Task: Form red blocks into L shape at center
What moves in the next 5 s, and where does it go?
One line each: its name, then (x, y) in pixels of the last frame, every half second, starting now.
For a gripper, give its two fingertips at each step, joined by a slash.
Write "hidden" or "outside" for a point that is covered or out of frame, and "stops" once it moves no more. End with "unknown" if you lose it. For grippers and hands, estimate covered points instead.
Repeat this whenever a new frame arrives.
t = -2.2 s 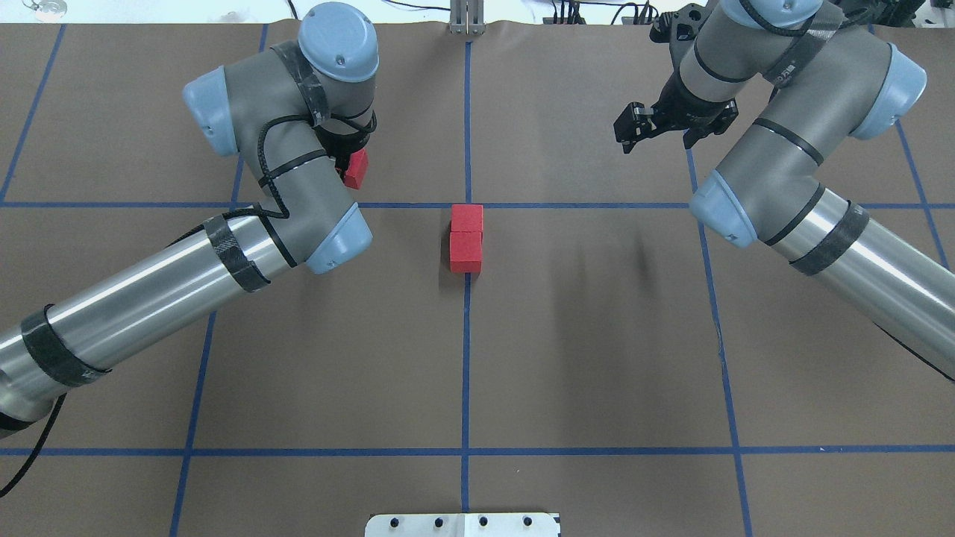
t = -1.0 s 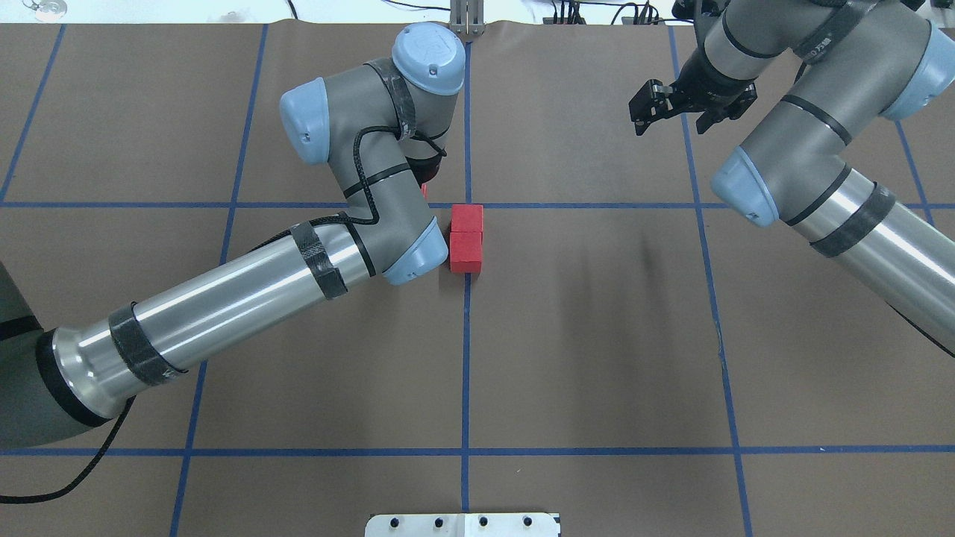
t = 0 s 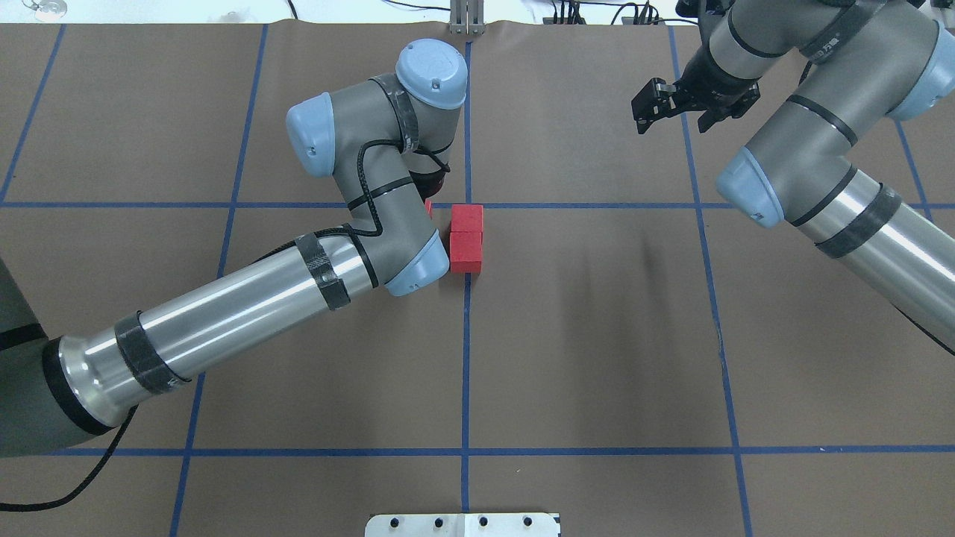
red cube block: (418, 204) (422, 215) (426, 215) (430, 213) (430, 217) (431, 221) stops
robot's left gripper: (406, 234)/(412, 208) (413, 241)/(418, 214) (418, 231)/(423, 204) (422, 232)/(426, 205) (422, 235)/(427, 208) (424, 236)/(429, 209) stops

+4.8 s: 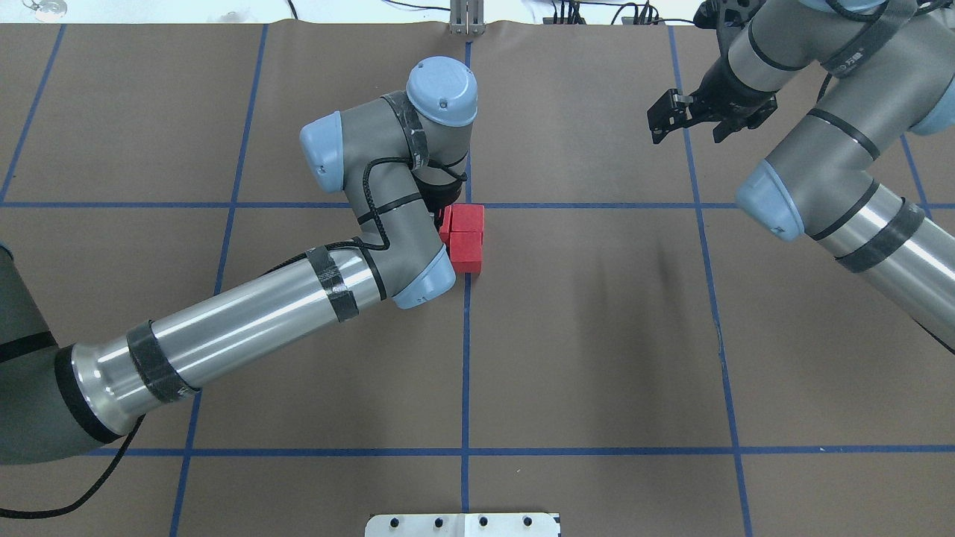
robot's left gripper: (429, 241)/(434, 214) (429, 240)/(433, 213) (430, 238)/(435, 211) (431, 237)/(436, 210) (431, 241)/(437, 205) (430, 240)/(438, 198) (405, 211)/(416, 164) (309, 181)/(349, 141) (123, 143)/(190, 128) outside/(9, 108) outside
robot's right gripper: (656, 138)/(713, 137) (657, 138)/(714, 137) (657, 138)/(714, 137) (658, 138)/(714, 137) (658, 138)/(714, 137) (659, 135)/(715, 134) (666, 122)/(723, 122) (680, 125)/(737, 122) (749, 104)/(809, 100) (875, 90)/(934, 88) outside

